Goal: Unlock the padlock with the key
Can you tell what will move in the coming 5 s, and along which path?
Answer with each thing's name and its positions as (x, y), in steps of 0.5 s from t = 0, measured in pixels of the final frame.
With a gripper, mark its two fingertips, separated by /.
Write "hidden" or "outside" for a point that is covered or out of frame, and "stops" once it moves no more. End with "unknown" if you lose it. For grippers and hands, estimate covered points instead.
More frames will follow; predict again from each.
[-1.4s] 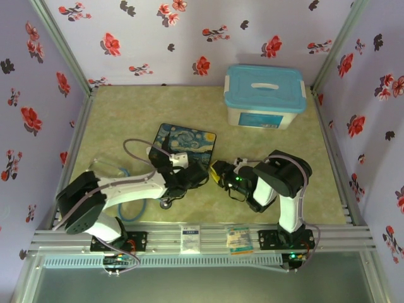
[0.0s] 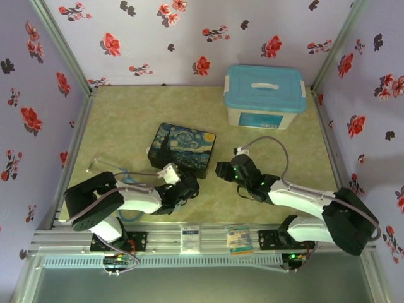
robot's left gripper: (184, 179)/(191, 174) (190, 175)/(192, 173) (188, 179)/(191, 178) (181, 183)/(184, 183) (182, 180)/(186, 182) (192, 175)/(205, 180) (160, 167)/(177, 165) (148, 159)/(164, 154) stops
robot's right gripper: (219, 165)/(229, 167) (215, 161)/(225, 163) (208, 145)/(219, 146) (207, 145)/(219, 145) (209, 142)/(220, 142) (215, 143)/(226, 144) (211, 157)/(227, 157) (186, 180)/(204, 177) (173, 182)/(190, 181) (175, 184)/(190, 182) (174, 183)/(187, 181)

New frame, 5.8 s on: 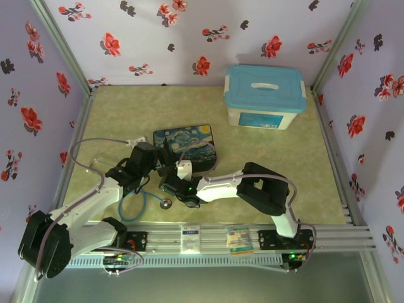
Starry Night patterned box: (185, 150) (184, 148) (185, 146) (185, 144) (183, 141) (179, 140) (176, 140) (178, 140) (183, 137) (188, 133) (188, 133)
brass padlock: hidden (181, 175) (181, 174) (187, 169) (196, 164) (206, 165) (217, 172) (222, 179) (222, 182) (228, 184) (233, 182)
small metal key: hidden (175, 185) (175, 182) (180, 175) (188, 167) (198, 169) (208, 179) (215, 186) (216, 189) (223, 191) (229, 190)
robot's left gripper: (146, 157)/(161, 152) (146, 148)/(162, 143) (165, 149)/(177, 147) (167, 147)/(176, 146) (166, 147)/(174, 146) (164, 148)/(172, 147) (157, 144)/(173, 143) (143, 142)/(160, 138) (151, 137)/(167, 133) (157, 130)/(172, 126) (158, 121)/(173, 117)
robot's right gripper: (178, 180)/(183, 180) (179, 179)/(182, 179) (180, 175)/(182, 176) (181, 168)/(182, 169) (182, 159)/(183, 160) (204, 154)/(205, 155) (212, 171)/(213, 172) (213, 178)/(214, 180) (217, 184)/(218, 185) (224, 185)/(226, 186) (227, 180)/(236, 182)

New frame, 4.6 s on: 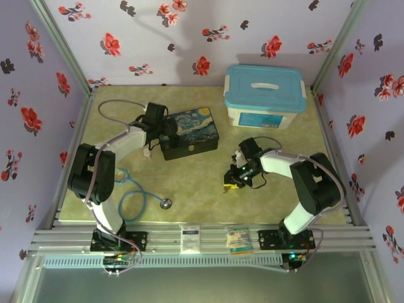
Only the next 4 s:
brass padlock: (229, 184) (234, 182) (239, 180) (244, 180) (247, 181) stops
small metal key: (225, 191) (231, 189) (239, 187) (246, 188) stops
robot's left gripper: (157, 130)/(172, 125) (158, 122)/(173, 118) (157, 121)/(172, 117) (155, 125)/(170, 121) (152, 123)/(168, 119) (129, 120)/(152, 116) (103, 148)/(126, 143) (108, 146)/(130, 142) (110, 143)/(132, 141)
robot's right gripper: (225, 184)/(229, 186) (227, 180)/(237, 182) (233, 182)/(239, 181) (245, 182)/(249, 180) (239, 179)/(249, 176) (255, 140)/(279, 143) (279, 151)/(301, 156) (274, 144)/(296, 149) (279, 137)/(300, 143)

